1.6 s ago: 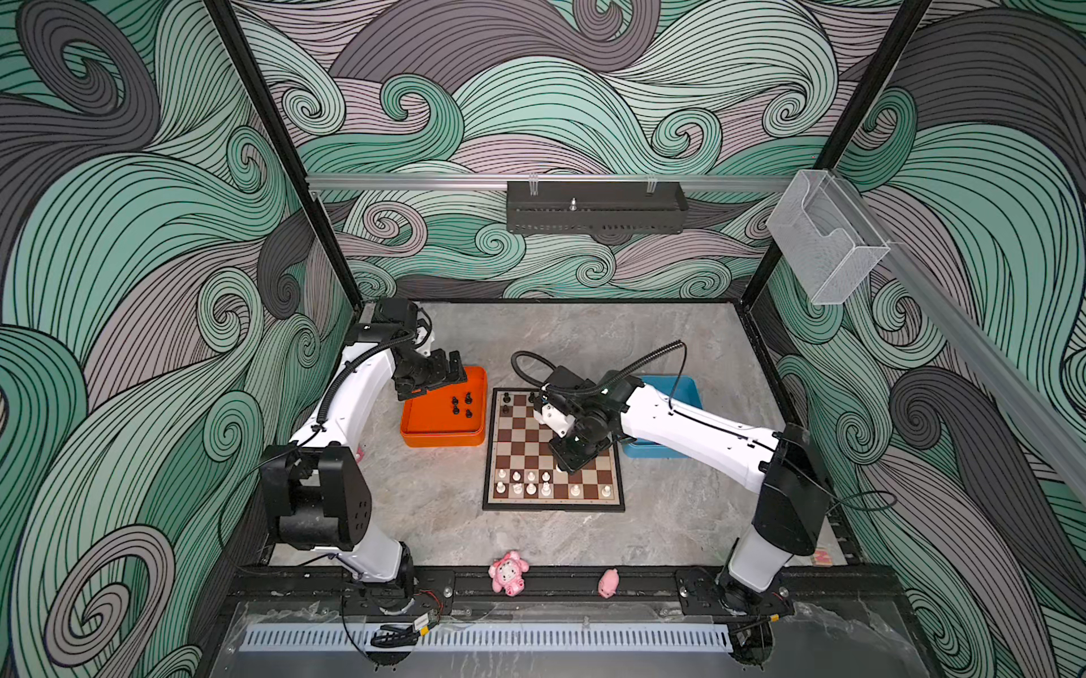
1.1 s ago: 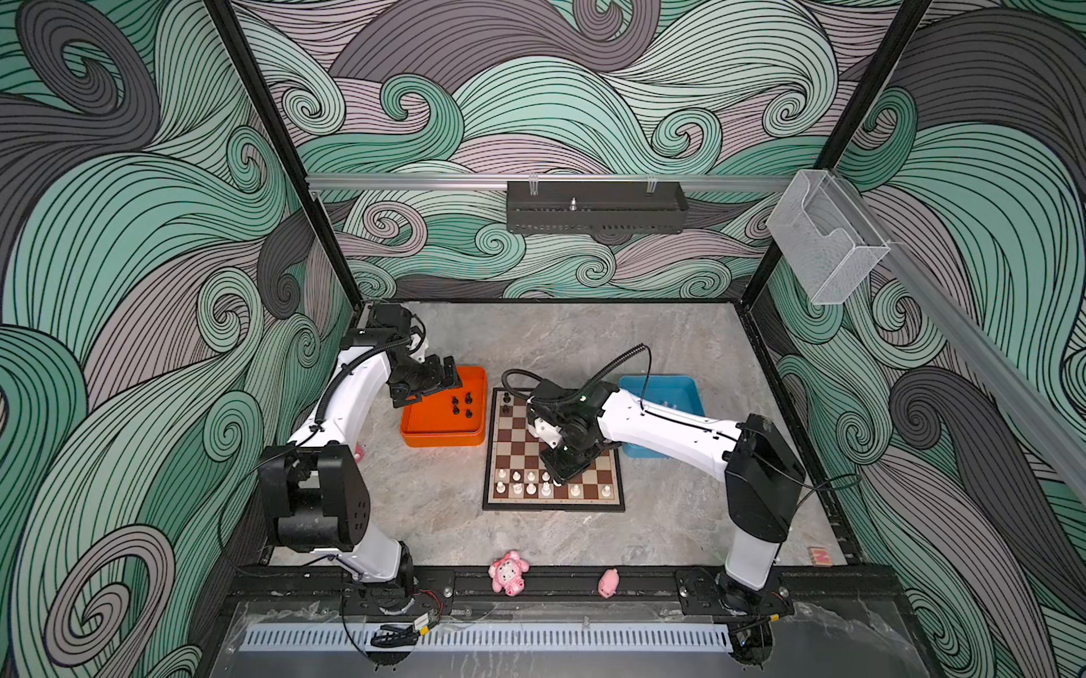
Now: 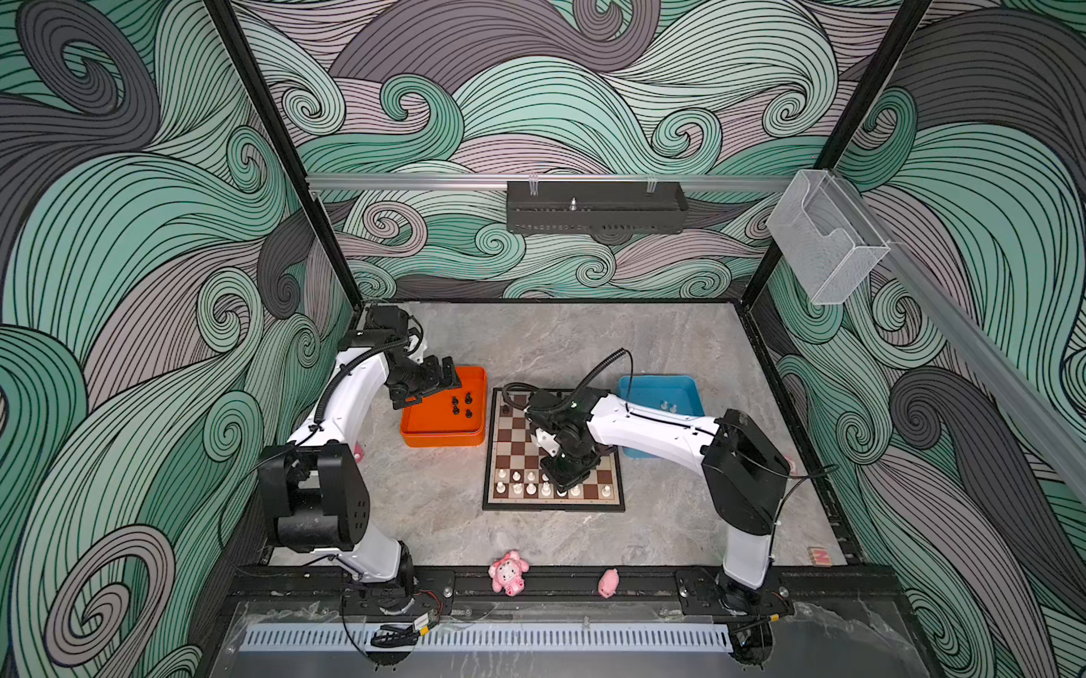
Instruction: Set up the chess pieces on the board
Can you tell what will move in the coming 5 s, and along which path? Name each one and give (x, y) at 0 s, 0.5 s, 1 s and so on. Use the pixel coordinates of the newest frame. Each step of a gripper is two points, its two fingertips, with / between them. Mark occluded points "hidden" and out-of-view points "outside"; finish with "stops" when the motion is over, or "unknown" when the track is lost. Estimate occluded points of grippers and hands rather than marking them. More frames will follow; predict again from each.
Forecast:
robot's left gripper: (422, 400)/(460, 384) (422, 400)/(460, 384) (421, 400)/(459, 384) (422, 400)/(459, 384) (423, 400)/(460, 384) (422, 401)/(459, 384) (426, 401)/(459, 388) (435, 394)/(458, 388) (443, 395)/(460, 393) stops
robot's right gripper: (561, 490)/(564, 487) (559, 489)/(563, 487) (559, 490)/(563, 488) (558, 490)/(564, 487) (555, 491)/(570, 482) (546, 451)/(578, 434) (595, 393)/(635, 389) stops

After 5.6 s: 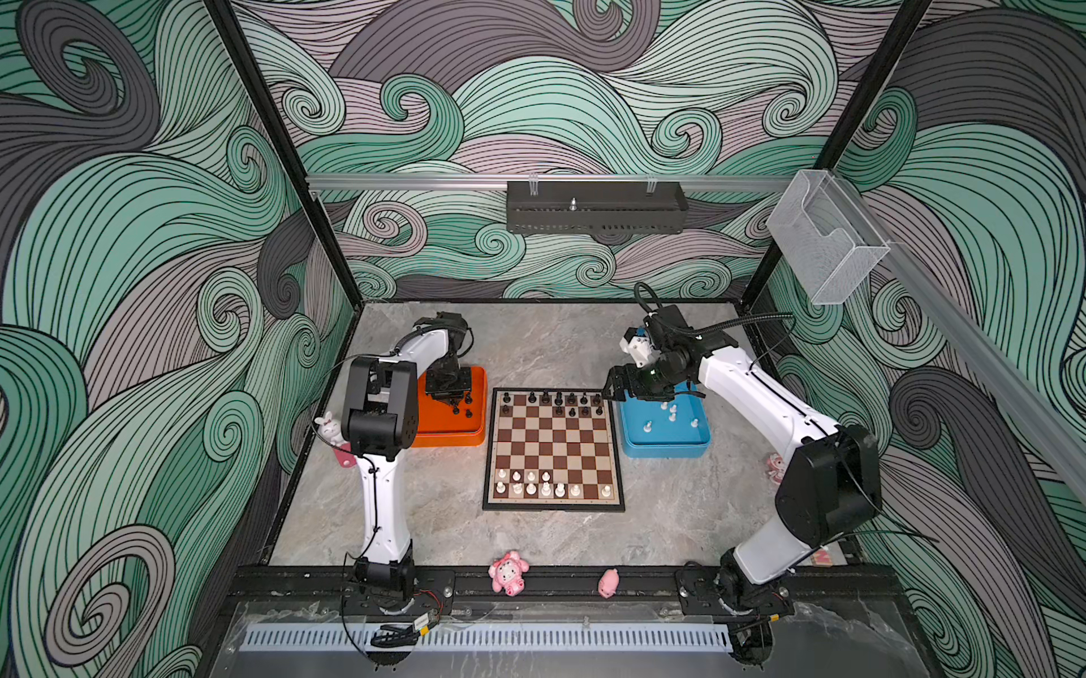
black chess pawn: (455, 400) (455, 400) (455, 400) (454, 400) (453, 400) (453, 400) (451, 400) (460, 395) (487, 384) (512, 389) (519, 396)
robot's left gripper: (450, 404)/(458, 404) (447, 404)/(457, 403) (447, 403)/(456, 402) (448, 398)/(456, 397) (448, 398)/(456, 397) (449, 398)/(455, 397) (450, 398)/(454, 398) (447, 394)/(452, 394) (477, 376)/(481, 376) (514, 390)/(519, 391) (519, 397)/(523, 398)

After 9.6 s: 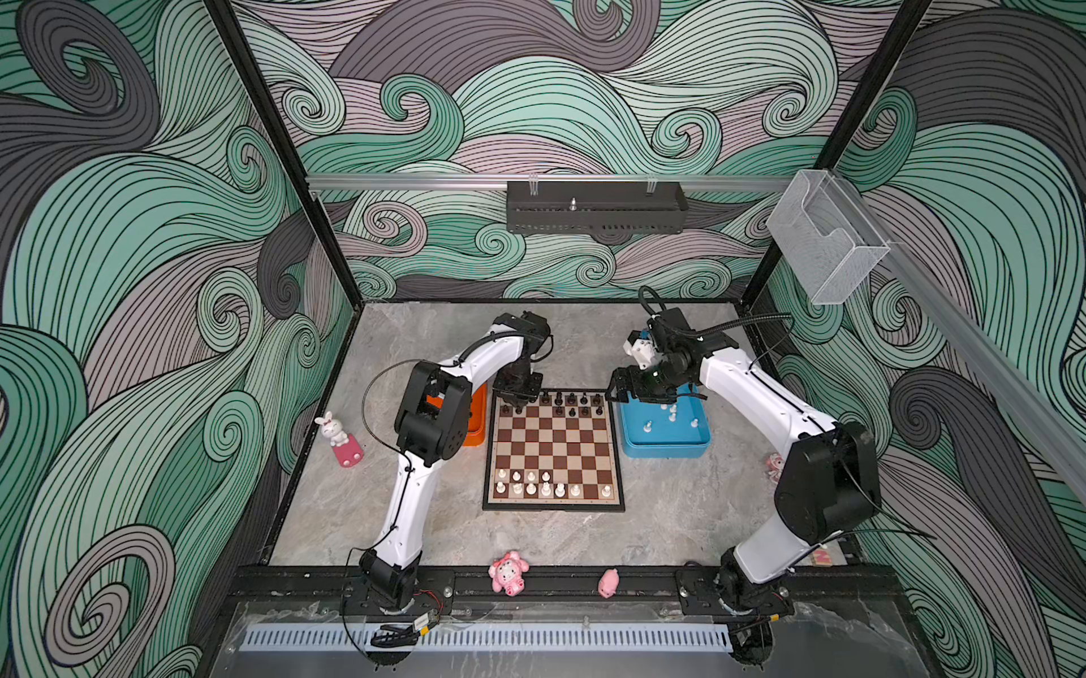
white chess knight: (646, 427) (646, 427) (646, 427) (646, 427) (646, 427) (646, 427) (646, 427) (648, 423) (651, 415) (647, 418) (617, 445)
robot's left gripper: (516, 406)/(523, 407) (513, 403)/(527, 406) (485, 368)/(516, 371) (429, 382)/(462, 376) stops
robot's right gripper: (607, 397)/(639, 399) (607, 397)/(639, 399) (617, 393)/(654, 396) (643, 405)/(672, 413) (645, 421)/(662, 427) (643, 423)/(655, 428) (646, 425)/(651, 427) (648, 422)/(651, 423) (651, 411)/(655, 411) (650, 413)/(653, 413) (615, 439)/(618, 438)

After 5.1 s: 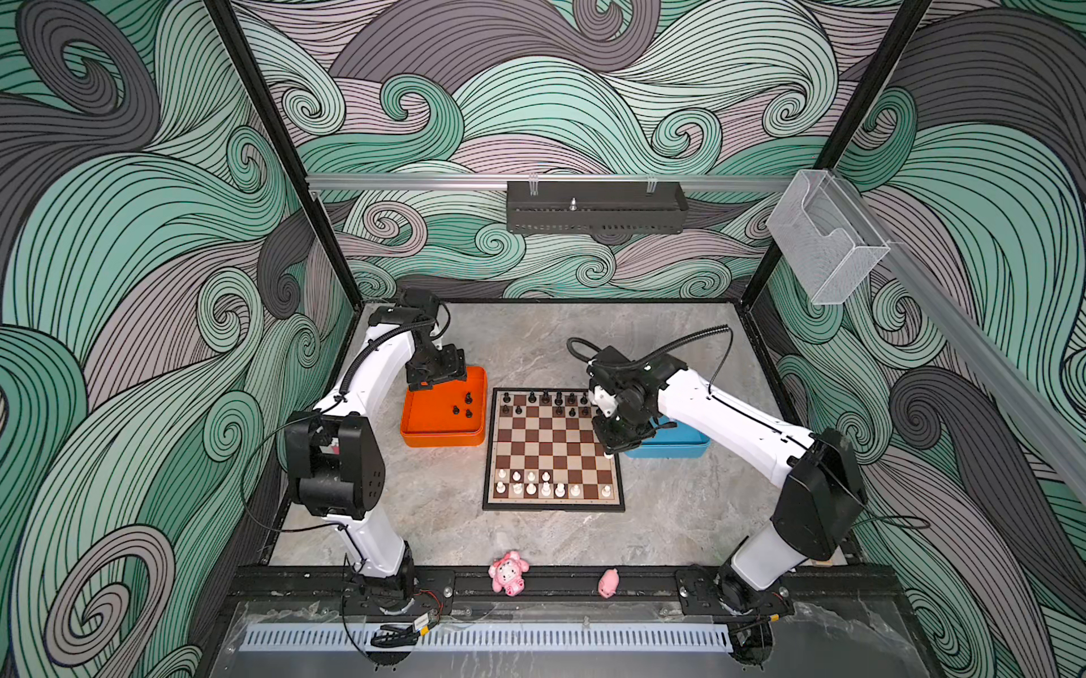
white chess knight: (609, 453) (590, 480) (590, 485) stops
robot's left gripper: (433, 387)/(465, 378) (434, 387)/(465, 378) (433, 387)/(465, 378) (434, 387)/(466, 378) (435, 388)/(466, 379) (435, 389)/(467, 380) (435, 389)/(467, 381) (433, 390)/(466, 381) (424, 397)/(463, 385) (428, 406)/(464, 395) (437, 409)/(459, 403)
robot's right gripper: (608, 451)/(611, 450) (589, 477)/(592, 476) (589, 483)/(593, 481) (589, 487)/(593, 485) (589, 488)/(593, 487) (588, 489)/(594, 487) (587, 487)/(597, 484) (582, 445)/(604, 439) (621, 381)/(664, 386) (638, 381)/(677, 393) (641, 386)/(680, 398)

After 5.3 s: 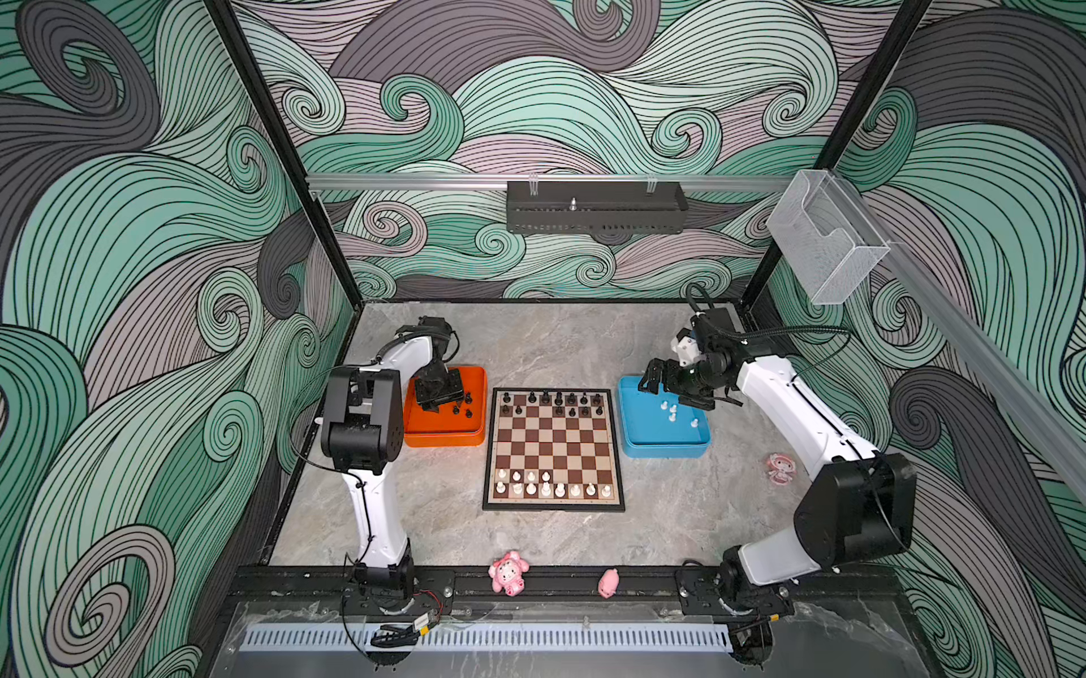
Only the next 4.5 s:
black chess pawn: (455, 410) (455, 410) (455, 410) (455, 410) (455, 410) (455, 410) (453, 412) (462, 385) (514, 385) (531, 399)
robot's left gripper: (440, 411)/(459, 406) (446, 413)/(462, 409) (449, 408)/(459, 406) (452, 409)/(461, 407) (453, 408)/(459, 407) (454, 409)/(458, 408) (452, 412)/(455, 412) (461, 384)/(464, 384) (515, 383)/(518, 384) (532, 400)/(536, 401)

